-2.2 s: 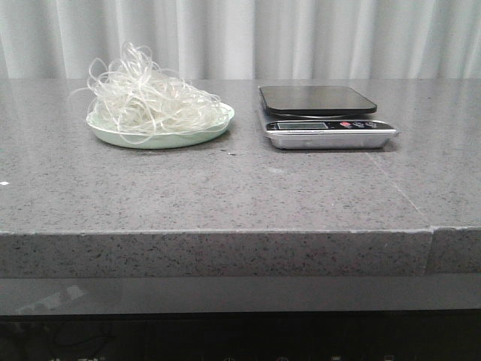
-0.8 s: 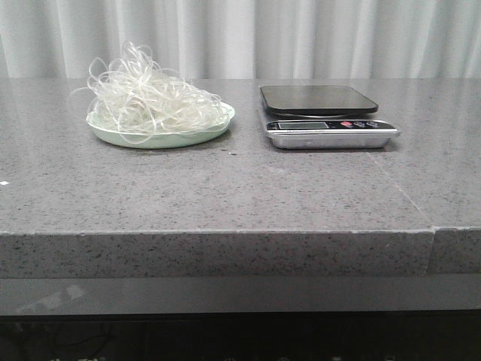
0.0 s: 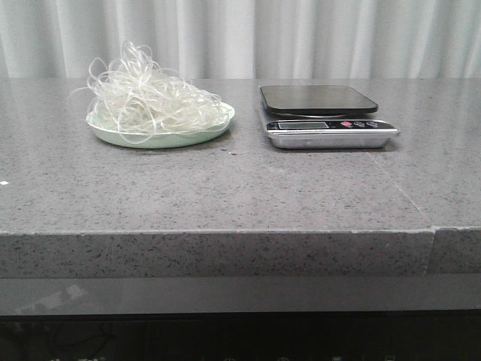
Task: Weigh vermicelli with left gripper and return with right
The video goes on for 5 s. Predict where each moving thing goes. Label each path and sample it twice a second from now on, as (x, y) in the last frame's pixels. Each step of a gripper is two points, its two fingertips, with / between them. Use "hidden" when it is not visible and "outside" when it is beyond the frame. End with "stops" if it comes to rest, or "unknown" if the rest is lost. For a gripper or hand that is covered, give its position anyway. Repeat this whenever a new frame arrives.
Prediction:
tangled white vermicelli: (149, 99) (149, 99) (149, 99) (150, 100) (151, 102) (153, 105) (153, 102) (170, 75) (251, 4) (319, 22) (309, 69)
left gripper: outside outside outside outside outside (171, 94)/(128, 87) (161, 82)/(129, 77) (150, 68)/(132, 65) outside outside (329, 33)/(301, 29)

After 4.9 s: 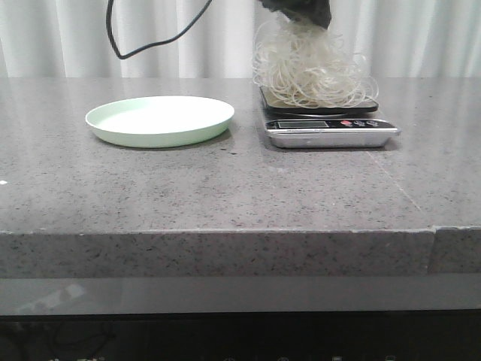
tangled white vermicelli: (310, 69) (306, 70) (303, 71) (303, 71) (302, 71) (302, 71) (302, 71) (302, 71) (303, 73) (303, 78) (299, 72)
left gripper: (326, 29)/(307, 27) (334, 39)/(295, 32) outside outside outside outside outside outside outside outside outside
right gripper: outside outside outside outside outside outside outside (295, 5)/(346, 9) (263, 43)/(308, 42) (261, 66)/(289, 61) (267, 49)/(281, 47)

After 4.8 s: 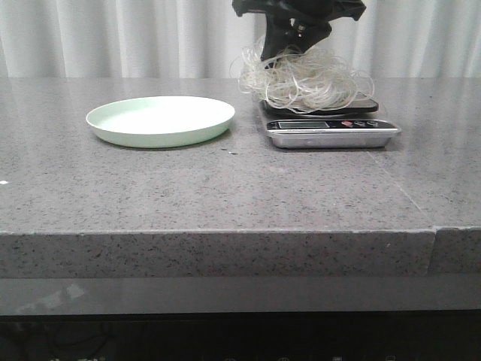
tangled white vermicelli: (302, 79) (295, 63) (216, 7) (163, 66) (148, 87) (142, 96) stops
right gripper: (267, 68)/(280, 65) (268, 27)/(283, 27) outside (143, 32)/(159, 30) (147, 24)/(176, 24) (150, 17)/(192, 18) outside outside outside outside outside

